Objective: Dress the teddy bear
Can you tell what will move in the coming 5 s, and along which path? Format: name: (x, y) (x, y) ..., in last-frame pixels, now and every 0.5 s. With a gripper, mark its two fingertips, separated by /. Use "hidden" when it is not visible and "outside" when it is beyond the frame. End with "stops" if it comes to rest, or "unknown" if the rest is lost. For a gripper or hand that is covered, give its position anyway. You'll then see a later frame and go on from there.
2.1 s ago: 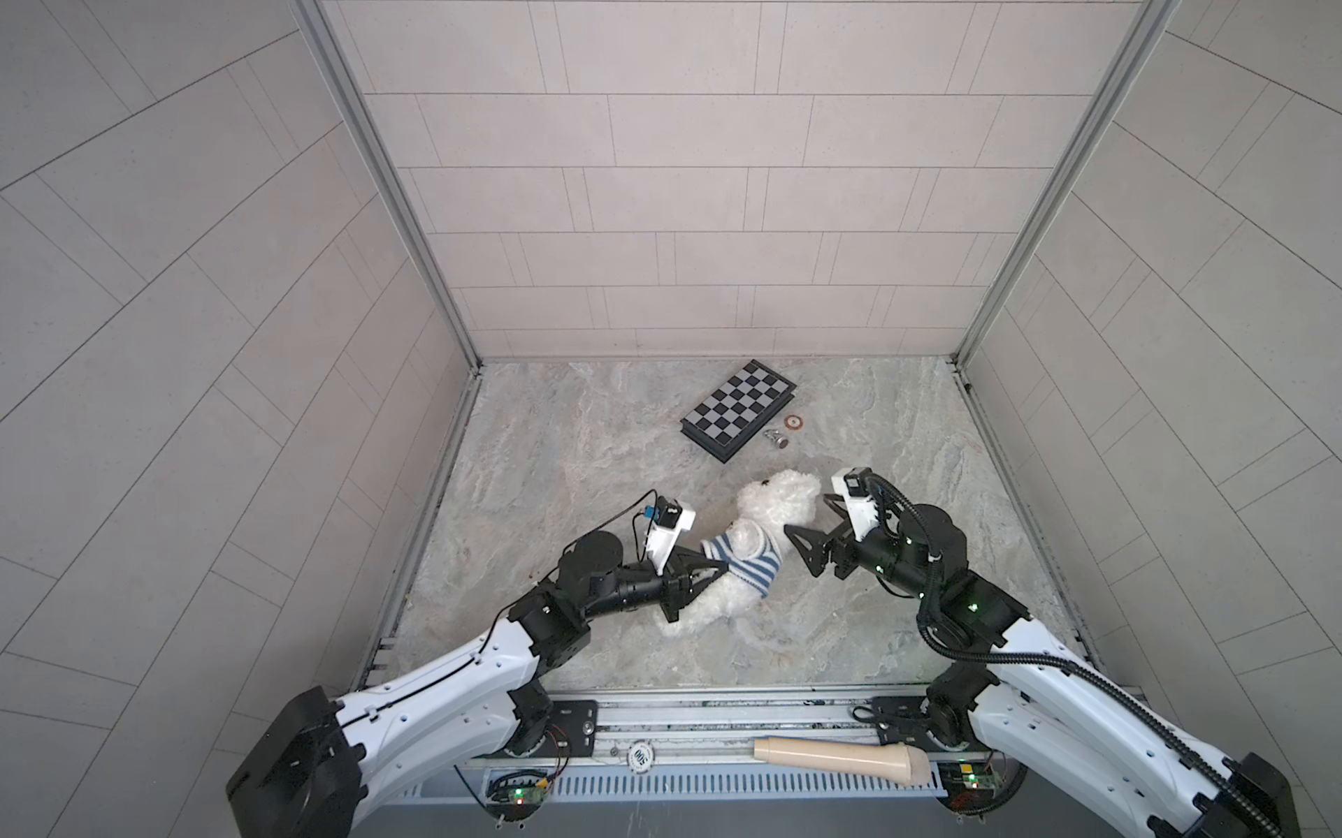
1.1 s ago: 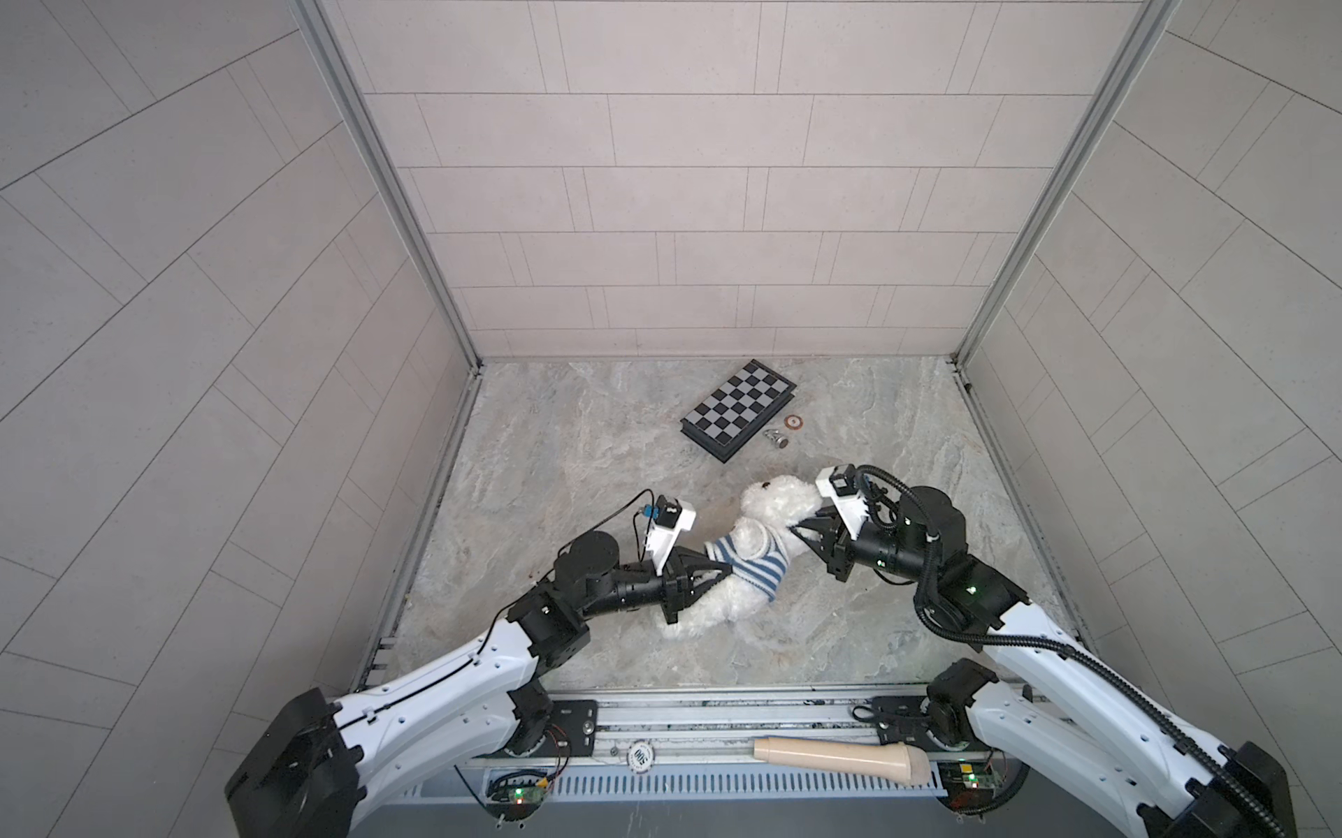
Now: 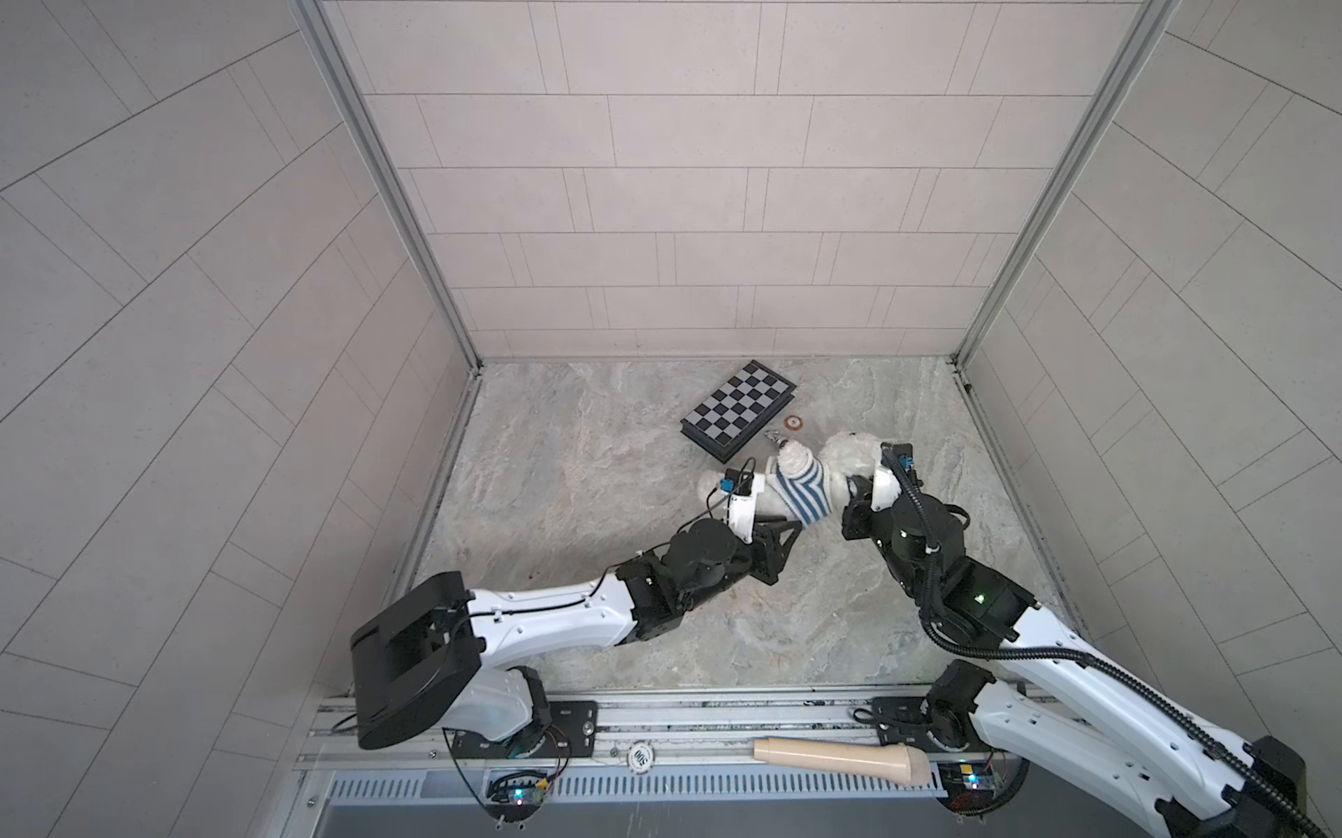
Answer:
white teddy bear: (797, 480) (799, 476) (803, 476) (798, 480) (788, 484) (785, 491) (777, 497) (760, 505) stops
blue and white striped shirt: (799, 490) (801, 486) (805, 486) (798, 491) (783, 494) (777, 503) (770, 512) (753, 517) stops
left gripper: (778, 517)/(801, 526) (788, 513)/(807, 517) (791, 513)/(803, 515) (760, 511)/(779, 515) (730, 512)/(751, 516) (736, 522)/(757, 530) (734, 531)/(752, 545) (715, 519)/(726, 527) stops
right gripper: (847, 482)/(856, 478) (849, 480)/(858, 476) (853, 482)/(862, 478) (851, 487)/(860, 482) (842, 488)/(851, 484) (832, 488)/(841, 484) (821, 488)/(829, 484) (804, 492)/(812, 487) (799, 495)/(808, 490) (802, 503)/(810, 497) (809, 503)/(815, 498)

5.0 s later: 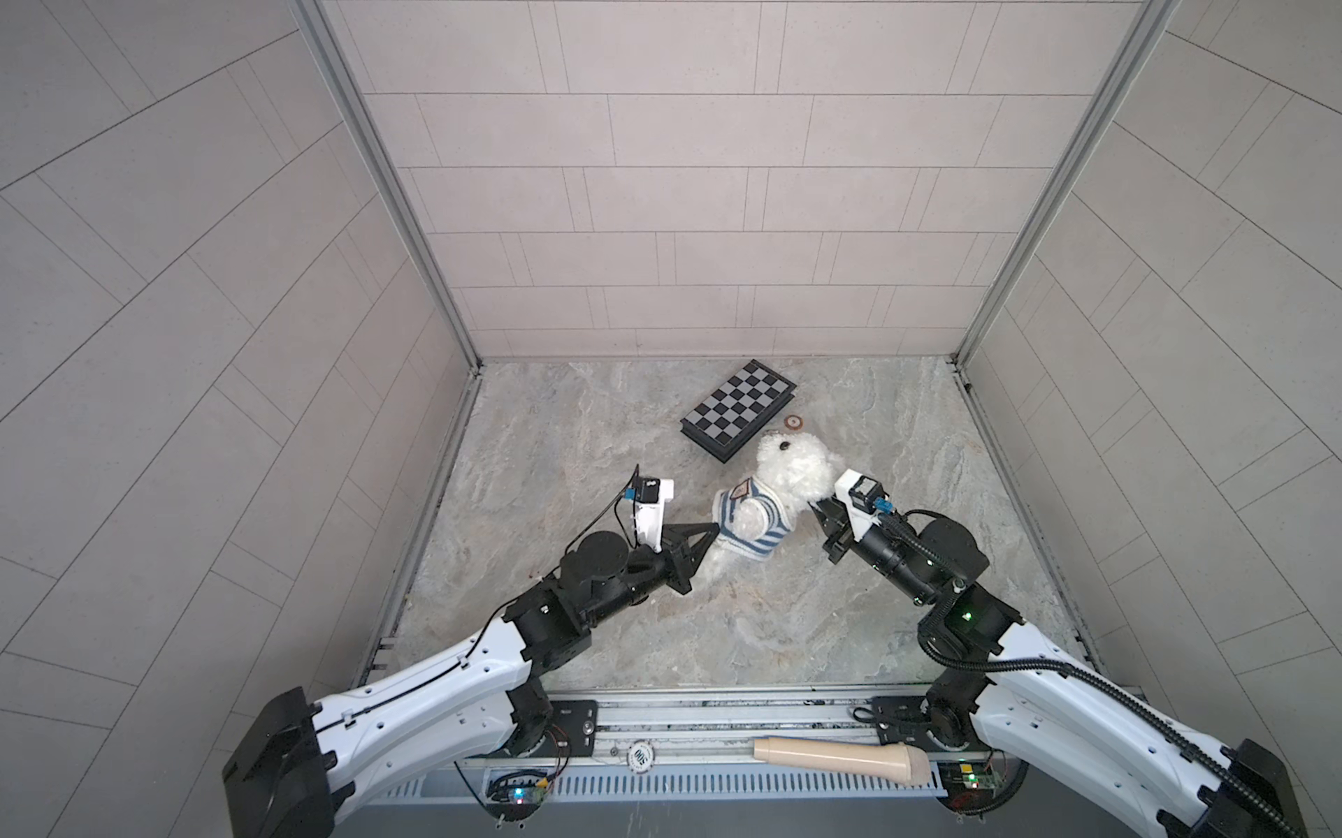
white teddy bear: (757, 509) (753, 522) (757, 536) (761, 559) (770, 555) (770, 545) (772, 536) (776, 545) stops
blue and white striped shirt: (751, 520) (747, 532) (751, 547) (761, 566) (767, 566) (767, 553) (770, 545) (774, 557) stops
left gripper: (717, 524)/(719, 528) (705, 543)/(725, 561) (702, 551)/(723, 587) (707, 534)/(725, 564) (734, 559)/(744, 572) (734, 561)/(736, 566) (736, 561)/(736, 566) (738, 553)/(751, 576) (715, 492)/(717, 497) (721, 500)/(724, 505) (728, 507)/(730, 513)
right gripper: (809, 503)/(816, 499) (805, 503)/(812, 497) (814, 507)/(820, 499) (830, 517)/(837, 490) (828, 515)/(835, 490) (826, 511)/(835, 490) (826, 507)/(837, 488) (830, 515)/(839, 494) (843, 507)/(851, 482) stops

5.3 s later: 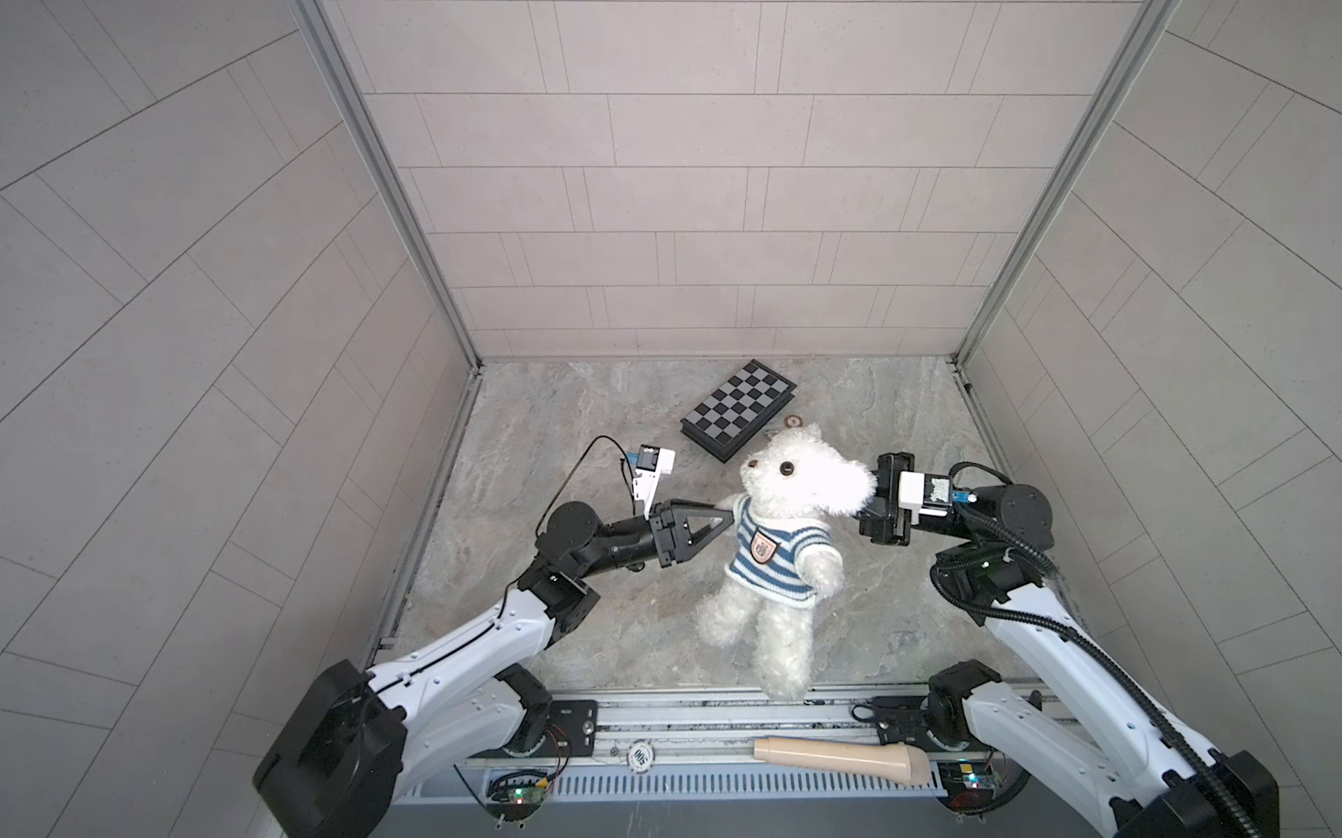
white teddy bear: (782, 551) (776, 541) (762, 526) (756, 523) (738, 543) stops
blue and white striped shirt: (778, 559) (770, 551) (758, 540) (754, 540) stops
left gripper: (732, 511)/(734, 517) (721, 504)/(723, 510) (707, 499)/(709, 505) (705, 509)/(707, 514) (694, 538)/(696, 545) (690, 538)/(690, 545) (637, 520)/(661, 519) (584, 501)/(633, 493) (530, 482)/(604, 467) (518, 471)/(586, 462) (508, 471)/(577, 459)
right gripper: (849, 509)/(858, 478) (837, 507)/(853, 466) (814, 502)/(838, 450) (809, 495)/(836, 457) (814, 488)/(853, 471) (807, 486)/(845, 469) (825, 479)/(870, 466) (842, 472)/(895, 462) (860, 465)/(920, 459) (861, 455)/(927, 455) (867, 457)/(934, 459)

